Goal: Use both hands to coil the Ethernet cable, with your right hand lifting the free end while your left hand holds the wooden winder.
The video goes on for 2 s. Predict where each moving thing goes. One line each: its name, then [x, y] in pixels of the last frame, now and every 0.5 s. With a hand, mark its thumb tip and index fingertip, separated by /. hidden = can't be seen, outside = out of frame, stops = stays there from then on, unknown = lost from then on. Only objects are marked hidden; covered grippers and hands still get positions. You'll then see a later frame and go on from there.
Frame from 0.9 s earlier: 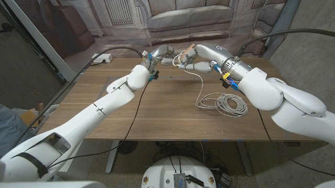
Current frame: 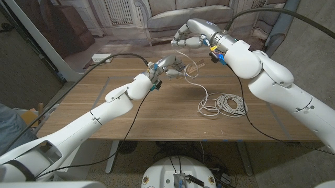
wooden winder: [192, 69] [191, 67] [189, 62] [188, 58] [187, 54]
left robot hand: [181, 75]/[186, 69] [180, 76]/[184, 69] [180, 71]/[182, 64] [178, 68]/[181, 61] [176, 65]/[179, 58]
right robot hand: [174, 44]/[172, 42] [184, 39]/[182, 38] [192, 43]/[191, 41] [196, 48]/[194, 46] [200, 54]/[198, 51]

